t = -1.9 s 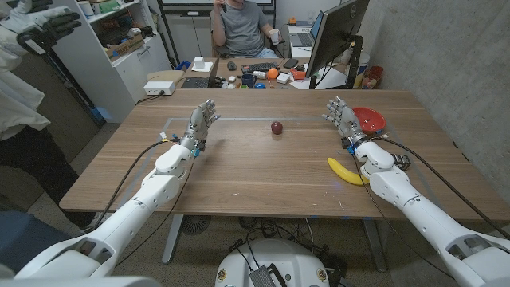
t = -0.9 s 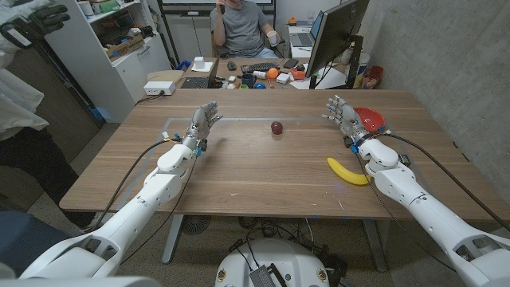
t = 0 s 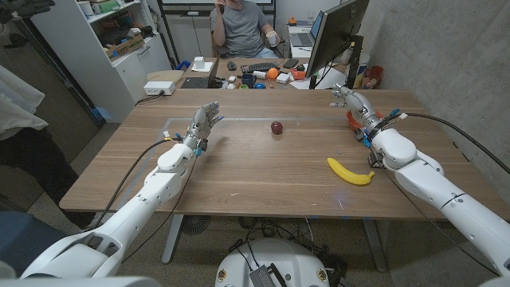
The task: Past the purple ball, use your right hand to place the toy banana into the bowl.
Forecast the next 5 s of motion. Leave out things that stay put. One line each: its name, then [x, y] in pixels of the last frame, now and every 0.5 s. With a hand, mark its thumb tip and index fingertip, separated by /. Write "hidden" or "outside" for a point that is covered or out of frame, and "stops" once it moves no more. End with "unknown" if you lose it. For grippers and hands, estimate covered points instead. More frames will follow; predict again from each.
left robot hand: [224, 116]/[218, 104] [225, 116]/[219, 104] [226, 116]/[221, 104] [227, 116]/[222, 104] [229, 116]/[226, 104] stops
right robot hand: [331, 104]/[332, 92] [339, 99]/[339, 84] [348, 95]/[346, 79] [350, 83]/[355, 76] [353, 92]/[362, 81] [350, 102]/[361, 87] [347, 111]/[360, 93] [345, 121]/[357, 102] [345, 131]/[356, 112] [344, 141]/[354, 122] [343, 149]/[352, 130]

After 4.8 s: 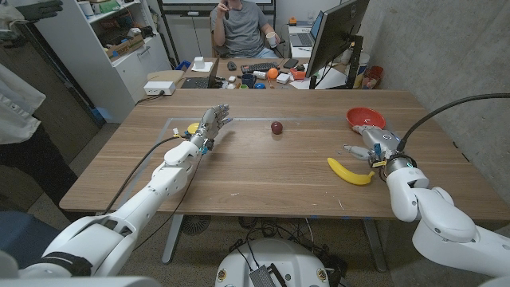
right robot hand: [344, 147]/[353, 128] [341, 152]/[351, 133] [338, 157]/[349, 138] [336, 161]/[346, 143] [335, 166]/[344, 147] [334, 170]/[342, 151] [334, 174]/[340, 155] [335, 178]/[341, 159] [338, 180]/[344, 162] stops

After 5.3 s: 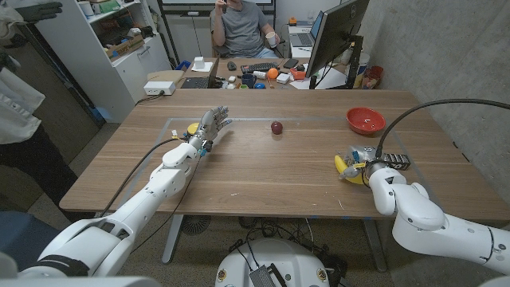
yellow toy banana: [353, 173] [353, 165] [353, 157] [353, 148] [346, 141] [344, 134] [345, 128] [347, 122] [350, 116] [355, 111] [361, 107]
right robot hand: [339, 177]/[345, 159] [339, 169]/[345, 152] [338, 161]/[346, 144] [338, 152]/[346, 136] [333, 145]/[339, 129] [332, 139]/[337, 124] [334, 133]/[339, 118] [336, 127]/[341, 113] [339, 121]/[343, 108] [343, 118]/[348, 104] [347, 115]/[352, 100]

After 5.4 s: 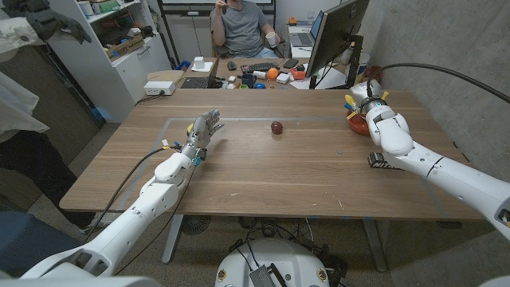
yellow toy banana: [365, 104] [370, 104] [372, 106] [372, 109] [372, 114] [371, 116] [371, 116] [371, 117] [370, 119] [369, 123] [369, 123]
right robot hand: [350, 112]/[356, 97] [354, 111]/[361, 97] [356, 112]/[363, 99] [357, 114]/[363, 101] [358, 118]/[363, 106] [358, 120]/[363, 107] [359, 120]/[363, 106] [358, 119]/[362, 105] [355, 119]/[360, 103] [347, 118]/[356, 102] [346, 112]/[357, 99]

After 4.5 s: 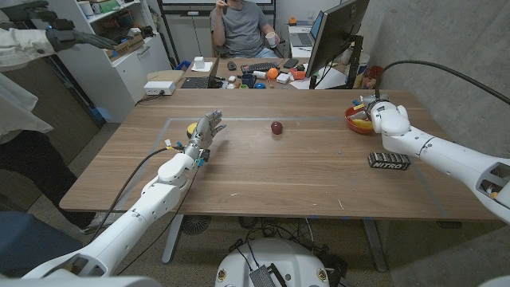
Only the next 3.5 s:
right robot hand: [347, 118]/[356, 102] [346, 112]/[357, 99] [345, 105]/[358, 95] [345, 99]/[360, 90] [346, 93]/[360, 85] [345, 86]/[361, 79] [346, 80]/[361, 73] [345, 73]/[360, 66]

